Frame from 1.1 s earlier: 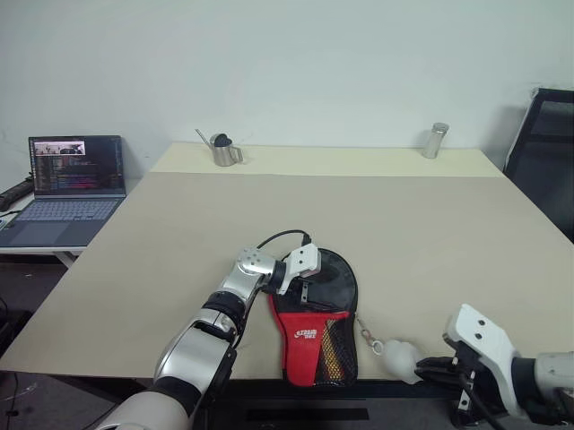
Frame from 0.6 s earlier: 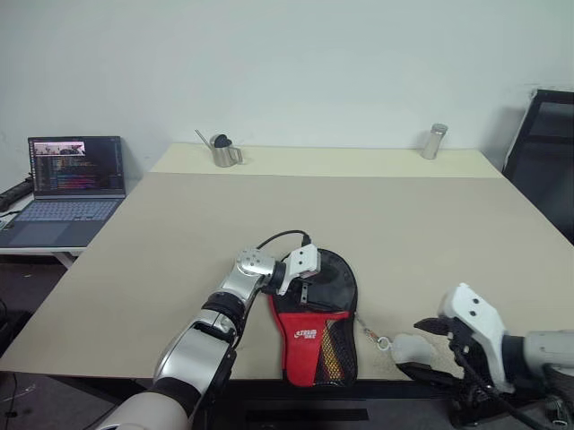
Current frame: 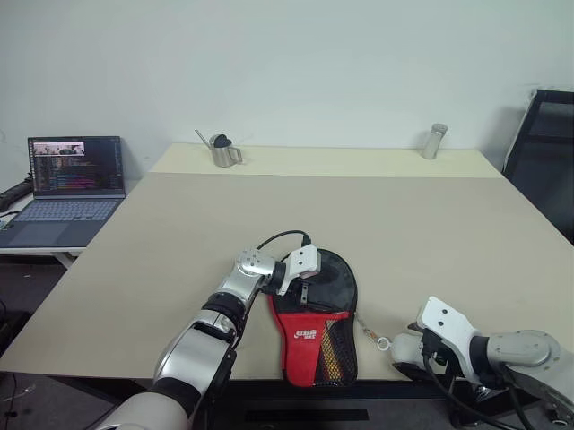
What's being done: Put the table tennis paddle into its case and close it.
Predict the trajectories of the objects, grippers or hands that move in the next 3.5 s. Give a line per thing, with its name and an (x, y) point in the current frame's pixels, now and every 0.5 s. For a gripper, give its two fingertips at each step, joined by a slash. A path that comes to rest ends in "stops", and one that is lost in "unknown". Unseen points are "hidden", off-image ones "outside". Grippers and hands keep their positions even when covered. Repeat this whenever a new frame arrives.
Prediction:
red and black paddle case: (316, 316) (314, 319) (311, 326) (319, 334) (317, 333) (317, 333) (315, 333) (306, 331)
gray plush zipper charm: (411, 349) (408, 349) (411, 348) (404, 394) (395, 426) hidden (338, 400) (337, 404)
left gripper: (338, 280)/(339, 310) (339, 284)/(341, 317) (338, 288)/(338, 323) (348, 294)/(345, 331) (346, 295)/(343, 331) (346, 296)/(343, 332) (343, 295)/(341, 331) (321, 287)/(319, 323)
right gripper: (407, 327)/(393, 365) (408, 339)/(400, 354) (414, 339)/(405, 355) (408, 383)/(398, 402) (399, 415)/(392, 428) outside (377, 391)/(370, 428) (355, 274)/(343, 314)

